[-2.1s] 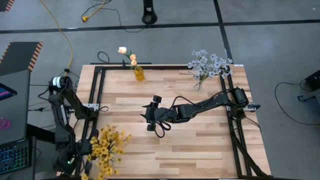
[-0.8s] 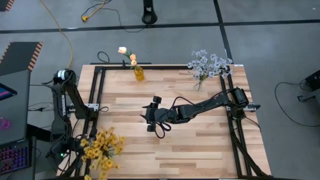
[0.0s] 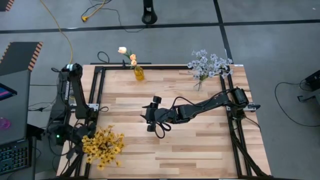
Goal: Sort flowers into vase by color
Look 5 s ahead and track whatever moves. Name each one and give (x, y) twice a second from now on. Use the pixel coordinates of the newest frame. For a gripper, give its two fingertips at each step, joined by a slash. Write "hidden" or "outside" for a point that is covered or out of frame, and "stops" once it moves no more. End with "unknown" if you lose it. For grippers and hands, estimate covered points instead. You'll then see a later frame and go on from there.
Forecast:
robot's left gripper: (101, 146)/(96, 154) (96, 147)/(89, 154) (93, 147)/(87, 153) (93, 142)/(86, 148) (101, 121)/(97, 129) (117, 110)/(116, 119) (117, 89)/(119, 95) (123, 80)/(123, 80) (124, 86)/(124, 86) (124, 91)/(124, 91) (122, 93)/(122, 93)
robot's right gripper: (141, 115)/(142, 107) (141, 115)/(142, 107) (141, 115)/(142, 107) (141, 115)/(142, 107) (141, 115)/(142, 107) (141, 115)/(142, 107) (142, 110)/(143, 103) (166, 92)/(166, 91) (179, 95)/(179, 95) (183, 97)/(183, 97) (186, 100)/(186, 100)

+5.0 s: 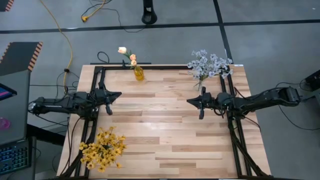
robot's left gripper: (122, 93)/(122, 93) (121, 95)/(121, 95) (124, 98)/(124, 98) stops
robot's right gripper: (186, 100)/(186, 100) (193, 98)/(193, 98) (197, 98)/(197, 98) (196, 102)/(196, 102) stops

